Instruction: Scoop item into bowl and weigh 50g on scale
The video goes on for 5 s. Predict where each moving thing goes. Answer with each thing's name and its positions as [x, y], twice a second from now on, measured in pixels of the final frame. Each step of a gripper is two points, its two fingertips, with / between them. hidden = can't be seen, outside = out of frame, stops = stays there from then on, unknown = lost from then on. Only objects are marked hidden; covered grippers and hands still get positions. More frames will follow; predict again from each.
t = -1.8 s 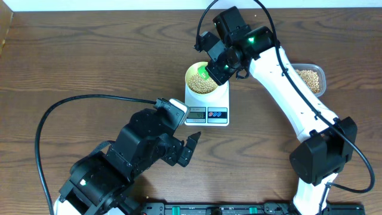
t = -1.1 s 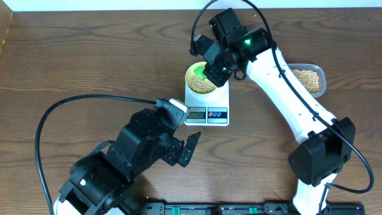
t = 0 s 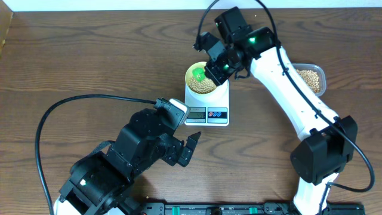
green plastic scoop: [201, 74] [209, 68] [232, 60] [285, 56] [303, 61] [305, 72] [304, 77] stops
robot's right gripper: [208, 74]/[208, 74] [218, 66]/[218, 66] [244, 58]/[244, 58] [303, 52]/[303, 52] [311, 62]/[311, 62] [309, 72]/[309, 72] [304, 78]/[304, 78] [292, 77]/[312, 79] [302, 75]/[338, 72] [310, 108]/[355, 107] [294, 113]/[331, 113]

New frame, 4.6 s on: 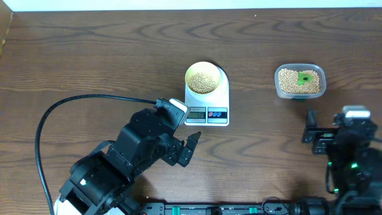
robot's left gripper: [169, 114]/[199, 134] [169, 114]/[199, 134] [169, 114]/[199, 134] [169, 114]/[199, 134] [169, 114]/[199, 134] [169, 114]/[199, 134] [169, 114]/[199, 134] [169, 114]/[199, 134] [169, 114]/[199, 134] [164, 113]/[195, 133] [78, 120]/[122, 124]
robot's right gripper: [308, 110]/[351, 109] [290, 115]/[325, 115] [284, 123]/[317, 122] [286, 122]/[320, 122] [285, 120]/[320, 119] [282, 121]/[316, 118] stops

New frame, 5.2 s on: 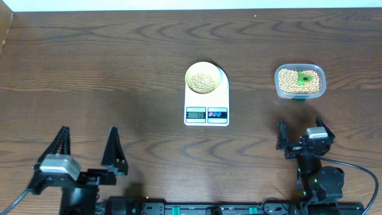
robot's left gripper: [69, 125]/[114, 127] [105, 113]/[142, 121] [121, 114]/[151, 121] [127, 119]/[155, 124] stops

